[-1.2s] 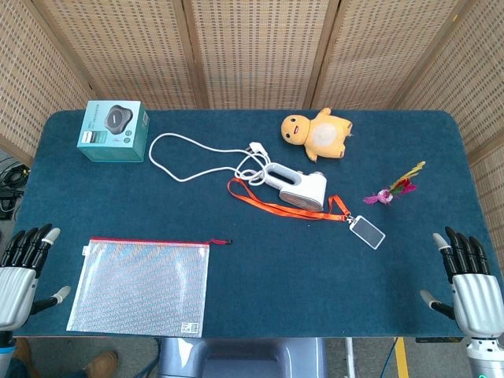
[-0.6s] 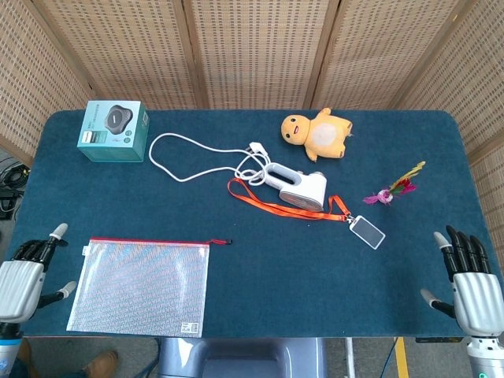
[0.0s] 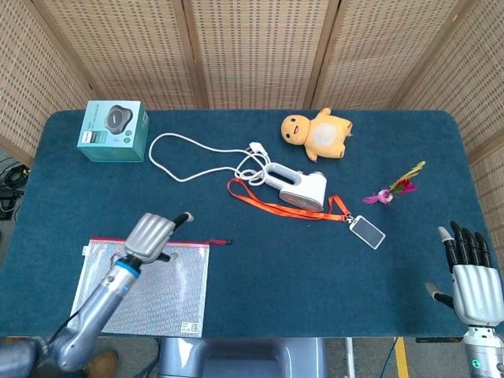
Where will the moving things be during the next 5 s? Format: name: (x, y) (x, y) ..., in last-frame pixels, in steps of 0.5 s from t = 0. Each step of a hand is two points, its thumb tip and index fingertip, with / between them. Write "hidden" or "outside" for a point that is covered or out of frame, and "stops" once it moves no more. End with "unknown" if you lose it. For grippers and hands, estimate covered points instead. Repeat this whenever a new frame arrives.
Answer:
mesh pouch with red zipper: (142, 287) (142, 287) (142, 287) (142, 287) (142, 287) (142, 287) (146, 285) (169, 275) (193, 267) (202, 264) (206, 263)
left robot hand: (176, 255)/(191, 218) (215, 253)/(228, 228) (222, 254)/(232, 236) (221, 254)/(229, 239) (219, 252)/(226, 240) (216, 251)/(221, 243) (220, 247)/(224, 238) (233, 233)/(237, 226) (251, 226)/(254, 220) (257, 224)/(260, 218) (258, 223)/(261, 217)
right robot hand: (428, 284)/(439, 228) (427, 282)/(439, 226) (427, 282)/(439, 226) (428, 282)/(441, 226) (428, 282)/(441, 226) (428, 282)/(440, 226) (418, 281)/(428, 225) (378, 269)/(376, 215) (312, 257)/(308, 219) (273, 251)/(273, 221) (251, 246)/(254, 224)

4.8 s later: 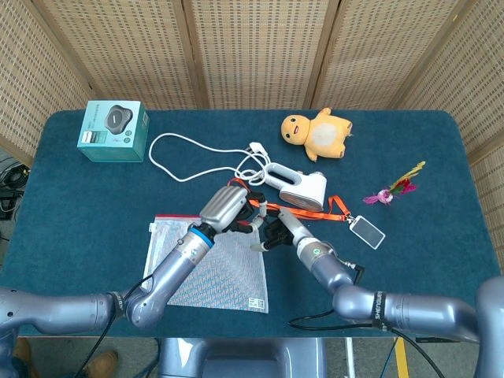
mesh pouch with red zipper: (206, 263) (206, 263) (210, 259) (214, 256) (220, 253) (229, 247) (234, 236) (239, 227) (242, 226) (244, 232) (252, 245)
left robot hand: (258, 222)/(262, 216) (257, 224)/(260, 218) (253, 223)/(256, 217) (240, 219)/(243, 212) (228, 215)/(232, 208) (216, 209)/(220, 202) (187, 198)/(191, 192) (158, 199)/(161, 193) (145, 202)/(148, 196) (142, 204)/(144, 185) (139, 210)/(135, 154)
right robot hand: (252, 247)/(254, 223) (250, 242)/(252, 227) (254, 235)/(252, 226) (255, 229)/(257, 222) (254, 224)/(257, 217) (259, 213)/(263, 206) (275, 203)/(279, 195) (289, 194)/(295, 187) (295, 195)/(301, 187) (297, 202)/(305, 182) (301, 215)/(315, 161)

